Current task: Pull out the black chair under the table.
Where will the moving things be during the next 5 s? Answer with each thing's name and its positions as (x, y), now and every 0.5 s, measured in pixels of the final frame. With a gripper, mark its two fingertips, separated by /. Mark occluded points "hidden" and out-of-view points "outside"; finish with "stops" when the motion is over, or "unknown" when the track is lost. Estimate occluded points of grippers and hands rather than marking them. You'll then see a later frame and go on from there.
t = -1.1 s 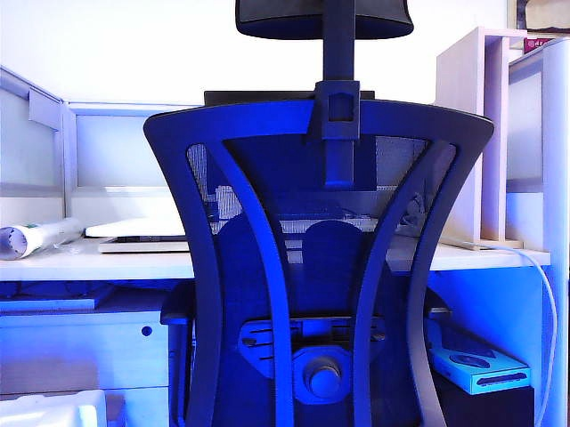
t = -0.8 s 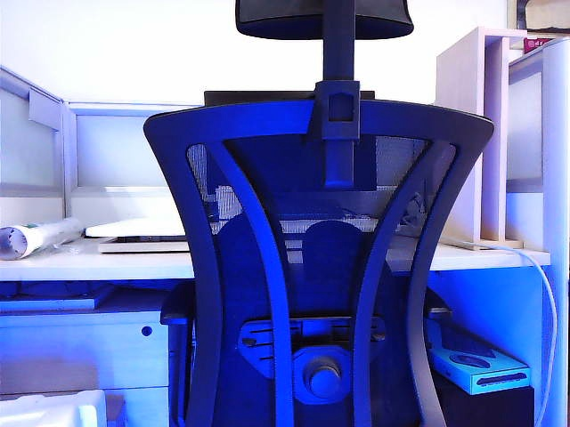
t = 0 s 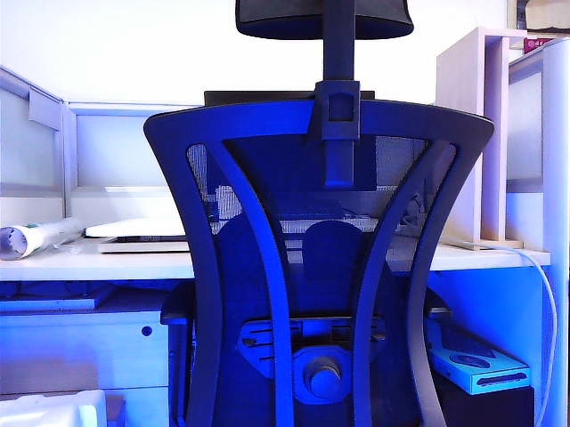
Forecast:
black mesh office chair: (317, 249) (317, 249) (317, 249) (317, 249) (317, 249) (316, 249) (317, 250) (324, 253) (334, 257) (344, 263) (345, 267)
robot's right gripper: outside outside outside outside/(434, 10) outside/(370, 21) (301, 11)/(338, 42) (311, 12)/(331, 26) outside/(341, 8) outside outside outside

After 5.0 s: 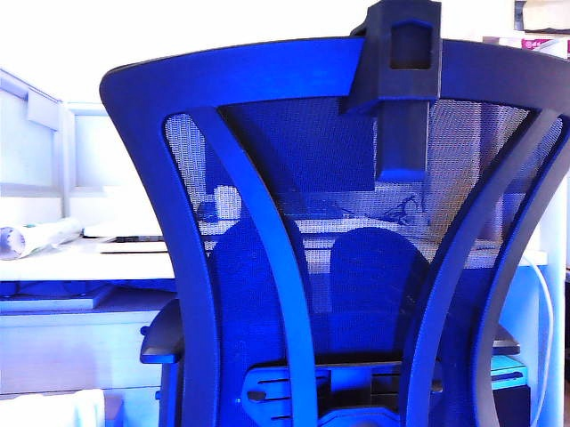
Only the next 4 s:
black mesh office chair: (346, 267) (352, 268) (362, 269) stops

